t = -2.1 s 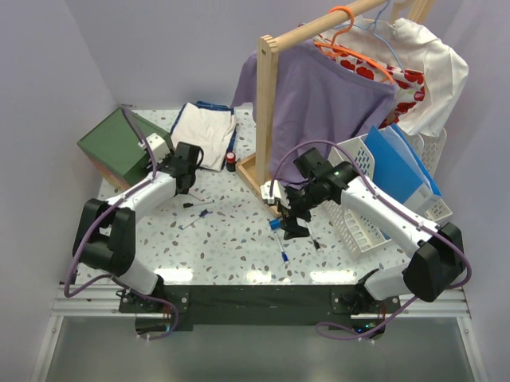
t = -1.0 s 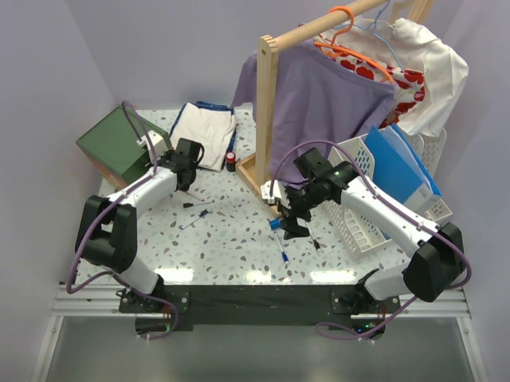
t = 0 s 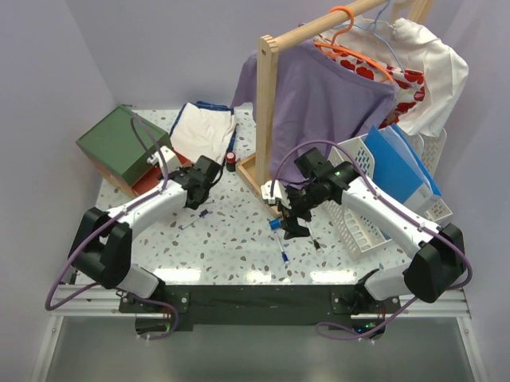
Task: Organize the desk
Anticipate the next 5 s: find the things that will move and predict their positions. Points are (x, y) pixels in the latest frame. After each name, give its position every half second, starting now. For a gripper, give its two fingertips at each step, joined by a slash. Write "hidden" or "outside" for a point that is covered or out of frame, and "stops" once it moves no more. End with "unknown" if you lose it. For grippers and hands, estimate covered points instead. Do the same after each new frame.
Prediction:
red and black stamp: (230, 162) (230, 162) (230, 162) hidden hidden hidden (230, 162) (230, 163) (232, 177) (257, 222) (258, 228)
robot's left gripper: (170, 188)/(174, 184) (172, 192)/(181, 184) (171, 189)/(196, 178) (150, 191)/(181, 189) (138, 194)/(169, 190) (133, 194)/(164, 190) (133, 194)/(164, 189) (133, 194)/(165, 189) (147, 190)/(178, 193) (216, 202)/(229, 230) (237, 215)/(242, 244)
robot's right gripper: (285, 238)/(278, 211) (285, 238)/(278, 211) (283, 243)/(275, 217) (249, 232)/(247, 206) (216, 187)/(232, 165) (219, 160)/(239, 146) (219, 162)/(235, 152) (222, 159)/(230, 154) (222, 169)/(229, 161) (254, 225)/(250, 214) (259, 235)/(254, 223)

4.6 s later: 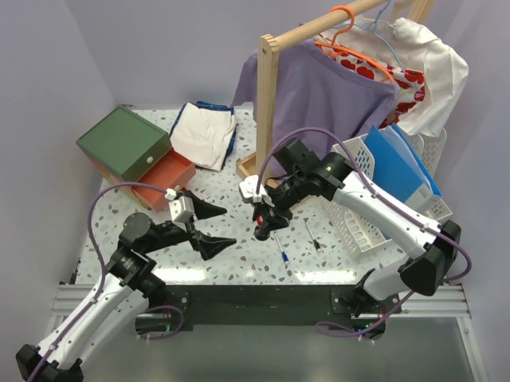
red and black stamp: (261, 228) (257, 228) (253, 226) (248, 222) (243, 217) (213, 194) hidden hidden hidden (174, 172) (174, 172)
robot's left gripper: (227, 211)/(236, 239) (243, 218)/(247, 247) (251, 218)/(258, 246) (251, 214)/(258, 236) (248, 217)/(254, 229) (209, 197)/(221, 205) (164, 177)/(178, 181) (161, 171)/(174, 174) (150, 163)/(173, 167) (152, 159)/(182, 164) (180, 181)/(204, 189)
robot's right gripper: (258, 232)/(253, 220) (257, 234)/(252, 222) (249, 229)/(245, 217) (244, 226)/(240, 214) (244, 231)/(236, 205) (271, 201)/(277, 171) (284, 225)/(284, 197) (284, 227)/(284, 199) (285, 228)/(283, 200) (288, 234)/(284, 205) (294, 245)/(286, 217)

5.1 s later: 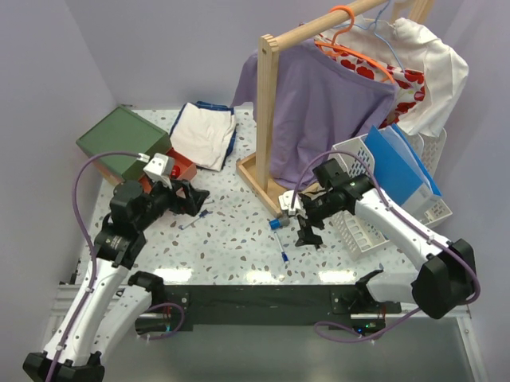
blue and grey stamp: (279, 223) (279, 223) (279, 223) (278, 224) (269, 221) (251, 214) (239, 200) (237, 199) (238, 200) (233, 202) (206, 191)
robot's left gripper: (185, 182)/(208, 191) (190, 192)/(211, 202) (187, 193)/(209, 204) (187, 192)/(209, 204) (199, 199)/(217, 208) (220, 209)/(229, 212) (227, 207)/(238, 206) (232, 200)/(240, 200) (233, 197)/(239, 197) (230, 195)/(234, 195) (184, 175)/(193, 175)
robot's right gripper: (295, 245)/(287, 218) (291, 238)/(284, 216) (288, 234)/(282, 216) (285, 231)/(283, 222) (279, 232)/(277, 222) (256, 226)/(256, 217) (242, 214)/(244, 207) (240, 213)/(242, 208) (240, 215)/(242, 209) (244, 222)/(248, 206) (277, 233)/(274, 207)

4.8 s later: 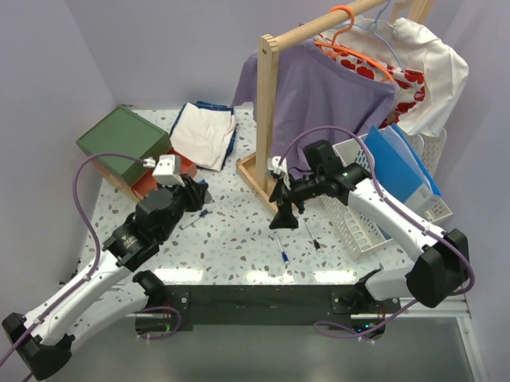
orange drawer: (159, 175) (159, 175) (159, 175) (159, 175) (159, 175) (155, 172) (143, 164) (139, 162) stops
robot's left gripper: (198, 183)/(205, 183) (154, 169)/(162, 170) (150, 160)/(163, 163) (161, 157)/(175, 161) (189, 187)/(189, 187) (180, 191)/(186, 194) (158, 168)/(179, 175) (157, 162)/(180, 169) (165, 175)/(184, 177) (161, 195)/(176, 188) (160, 189)/(173, 180)
robot's right gripper: (269, 226)/(269, 201) (285, 238)/(280, 210) (286, 239)/(281, 211) (286, 239)/(281, 212) (286, 240)/(281, 212) stops

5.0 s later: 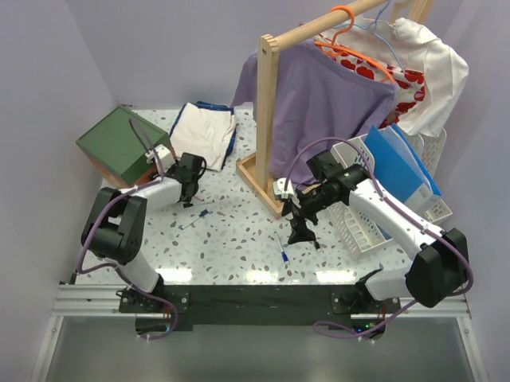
robot's left gripper: (160, 189)/(173, 180) (160, 190)/(171, 180) (158, 187)/(170, 176) (159, 184)/(174, 173) (159, 187)/(173, 177) (157, 185)/(171, 177) (158, 185)/(172, 180) (158, 182)/(172, 180) (158, 183)/(168, 182) (158, 183)/(162, 182) (172, 190)/(175, 189)

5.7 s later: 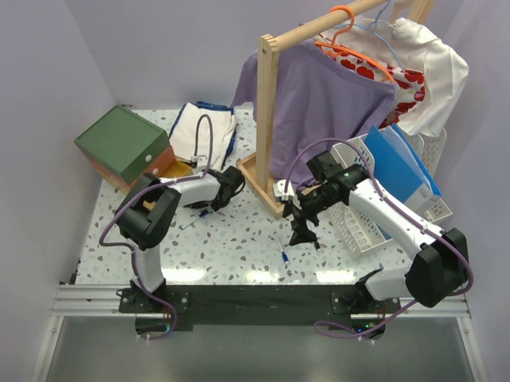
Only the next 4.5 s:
white marker with black cap: (312, 235) (312, 235) (312, 235) (312, 235) (313, 234) (305, 234) (278, 228) (257, 222) (250, 218) (203, 201)
robot's left gripper: (184, 199)/(186, 199) (179, 201)/(196, 197) (199, 217)/(221, 219) (201, 212)/(223, 217) (199, 209)/(221, 214) (203, 209)/(224, 215) (232, 219)/(243, 225) (243, 209)/(252, 213) (245, 204)/(245, 204) (203, 183)/(204, 183)
robot's right gripper: (290, 244)/(283, 217) (290, 243)/(284, 217) (292, 240)/(288, 213) (307, 243)/(317, 218) (310, 241)/(316, 231) (310, 241)/(310, 240) (278, 229)/(278, 229) (255, 221)/(255, 221) (252, 227)/(252, 215) (281, 236)/(278, 210)

